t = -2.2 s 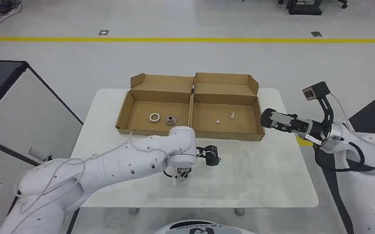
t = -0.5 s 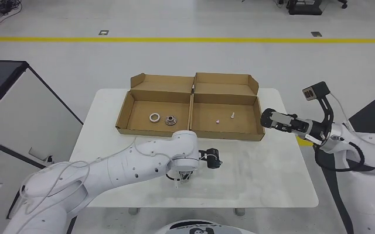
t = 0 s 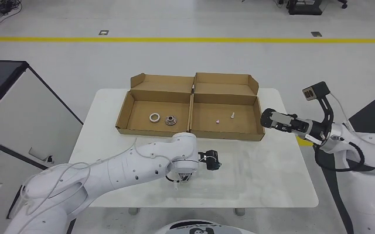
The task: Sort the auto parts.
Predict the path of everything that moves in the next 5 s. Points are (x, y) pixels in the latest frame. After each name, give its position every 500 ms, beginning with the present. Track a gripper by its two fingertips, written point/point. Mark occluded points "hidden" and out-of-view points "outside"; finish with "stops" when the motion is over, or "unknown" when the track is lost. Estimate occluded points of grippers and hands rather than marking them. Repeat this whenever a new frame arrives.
silver metal ring: (183, 177) (184, 177) (186, 173) (186, 165) (196, 158) (200, 156) (196, 155) (185, 149) (167, 147) (143, 147) (138, 145)
robot's left gripper: (185, 164)/(185, 179) (185, 169)/(185, 177) (185, 168)/(185, 169) (185, 158)/(185, 159) (196, 149)/(196, 150) (205, 150)/(205, 151) (200, 146)/(200, 147) (190, 145)/(190, 145) (180, 132)/(180, 133) (153, 135)/(153, 136) (154, 134)/(153, 135)

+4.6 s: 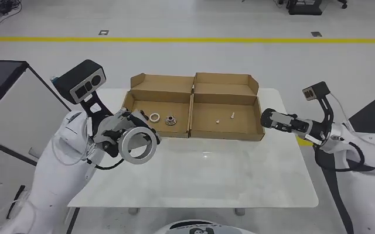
silver metal ring: (138, 145) (138, 145) (92, 128) (88, 121) (108, 120) (90, 109) (95, 109) (90, 111) (84, 112) (90, 104) (158, 87)
robot's left gripper: (154, 134)/(153, 135) (154, 134)/(153, 135) (100, 111)/(98, 112) (115, 111)/(113, 112) (139, 113)/(138, 114) (92, 94)/(91, 95) (128, 104)/(126, 105) (109, 101)/(108, 102) (105, 102)/(104, 103) (105, 102)/(104, 103) (192, 86)/(192, 87)

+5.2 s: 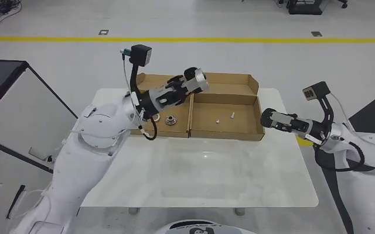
silver metal ring: (202, 80) (192, 57) (185, 73) (185, 82) (171, 93) (159, 101) (149, 104) (146, 110) stops
robot's left gripper: (206, 78)/(206, 78) (190, 57)/(191, 57) (183, 74)/(183, 74) (185, 79)/(185, 79) (168, 100)/(169, 100) (152, 100)/(153, 100) (144, 106)/(144, 106) (139, 110)/(140, 110) (137, 113)/(138, 113) (129, 115)/(146, 114) (124, 107)/(153, 104)

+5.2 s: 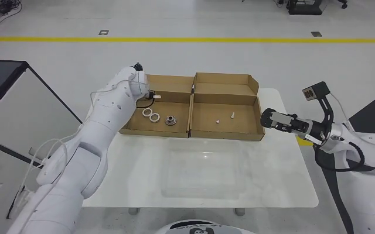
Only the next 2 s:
robot's left gripper: (128, 99)/(158, 97) (143, 87)/(172, 89) (146, 85)/(170, 96) (139, 87)/(158, 101) (139, 87)/(158, 101)

